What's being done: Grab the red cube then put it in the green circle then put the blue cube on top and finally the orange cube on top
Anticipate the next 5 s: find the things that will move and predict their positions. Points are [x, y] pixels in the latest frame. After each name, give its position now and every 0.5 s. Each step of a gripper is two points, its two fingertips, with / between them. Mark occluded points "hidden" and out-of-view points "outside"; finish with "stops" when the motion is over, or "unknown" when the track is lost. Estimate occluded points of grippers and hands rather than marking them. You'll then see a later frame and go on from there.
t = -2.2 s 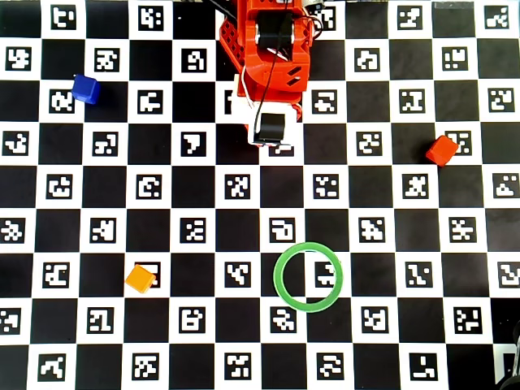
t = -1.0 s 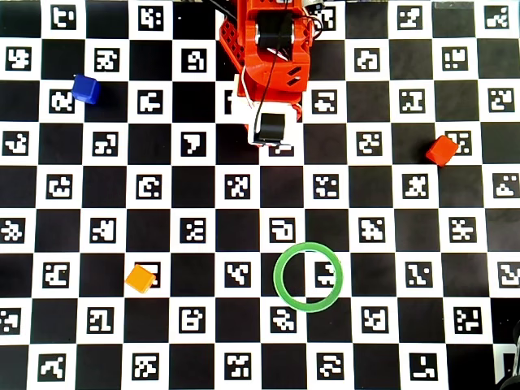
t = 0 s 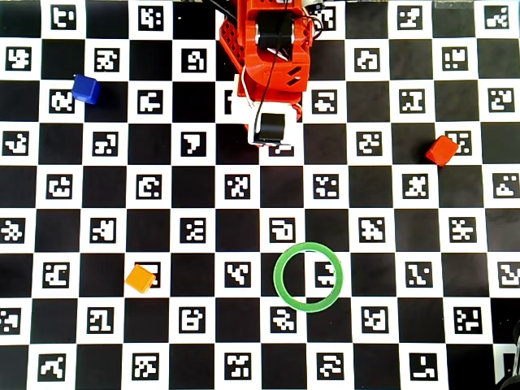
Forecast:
red robot gripper: [260, 140]/[265, 146] [260, 140]/[265, 146] [260, 140]/[265, 146] [280, 143]/[290, 151] [316, 148]/[333, 159] [378, 139]/[403, 156] [425, 140]/[452, 167] [441, 143]/[469, 175] [441, 143]/[472, 178] [437, 144]/[469, 183] [435, 142]/[461, 174]

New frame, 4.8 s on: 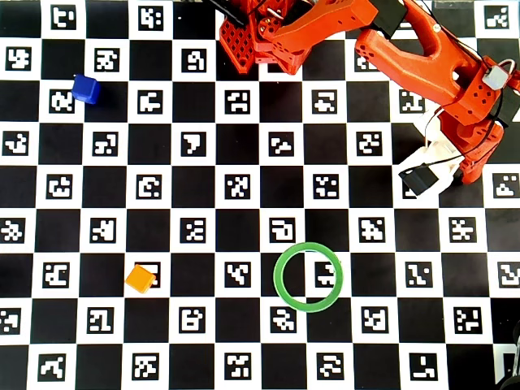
red robot gripper: [435, 143]/[466, 183] [436, 141]/[454, 160] [437, 143]/[454, 161] [430, 156]/[445, 174] [388, 194]/[400, 214] [355, 236]/[364, 260] [333, 265]/[340, 288] [321, 272]/[327, 297] [314, 268]/[318, 294] [311, 265]/[315, 290] [310, 262]/[313, 288]

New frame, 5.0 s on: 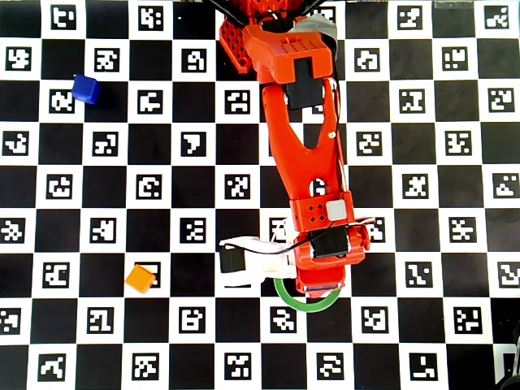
red robot gripper: [310, 262]/[313, 288] [308, 261]/[311, 303] [308, 261]/[311, 313] [309, 260]/[311, 313] [308, 249]/[310, 300] [282, 212]/[277, 264] [212, 182]/[196, 232] [146, 128]/[137, 178] [102, 95]/[97, 147] [83, 63]/[77, 114] [78, 58]/[69, 110]

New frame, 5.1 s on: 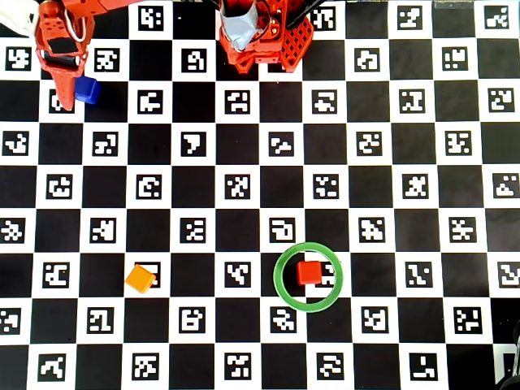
blue cube: [86, 89] [86, 89] [86, 89] [86, 89] [90, 88] [103, 90] [147, 126] [249, 187] hidden hidden hidden
red robot gripper: [77, 58]/[68, 110] [80, 66]/[74, 116] [87, 75]/[81, 127] [88, 76]/[81, 125] [90, 75]/[88, 106] [103, 78]/[100, 110] [147, 113]/[145, 144] [251, 173]/[253, 204] [274, 201]/[277, 231] [297, 229]/[300, 259] [320, 258]/[323, 286]

